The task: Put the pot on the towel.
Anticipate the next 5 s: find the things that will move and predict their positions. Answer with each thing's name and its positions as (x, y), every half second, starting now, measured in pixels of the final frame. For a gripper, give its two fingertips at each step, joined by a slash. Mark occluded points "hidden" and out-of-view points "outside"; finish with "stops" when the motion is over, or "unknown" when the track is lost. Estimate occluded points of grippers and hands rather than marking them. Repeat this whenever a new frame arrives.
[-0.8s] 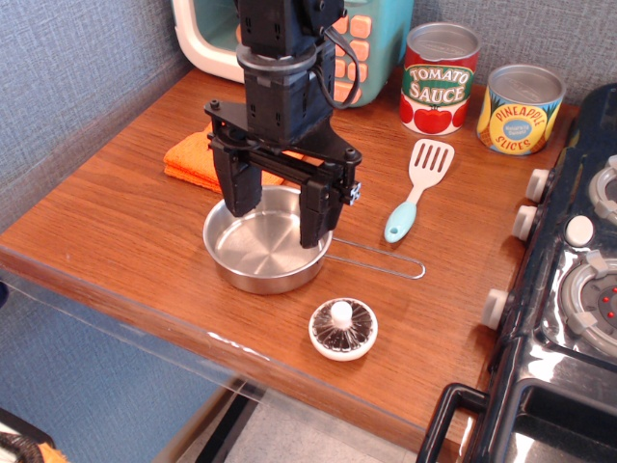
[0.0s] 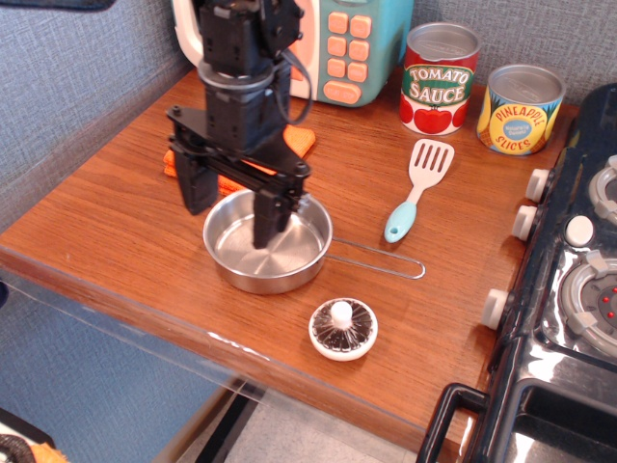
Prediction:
silver metal pot: (268, 240) (268, 240) (268, 240) (268, 240) (270, 241) (305, 208) (341, 175) (317, 142) (267, 123) (250, 135) (243, 145)
black robot gripper: (198, 211)/(262, 246) (167, 225)/(229, 249) (176, 229)/(239, 240) (186, 246)/(247, 259) (204, 251)/(237, 258) (238, 219)/(263, 223) (272, 186)/(289, 188) (253, 146)/(267, 150) (208, 120)/(221, 128) (194, 132)/(207, 139) (189, 142)/(202, 148)

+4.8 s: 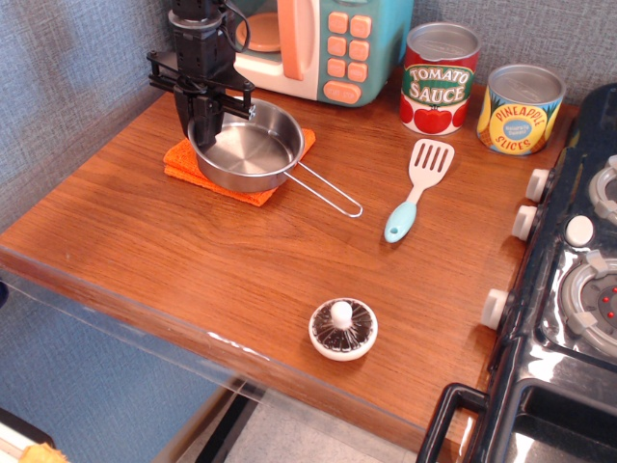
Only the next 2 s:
silver metal pot: (247, 146) (237, 145) (231, 145) stops
black robot gripper: (193, 141)/(205, 148) (183, 143)/(196, 149) (178, 147)/(199, 155) (181, 153)/(219, 168) (184, 160)/(240, 182)

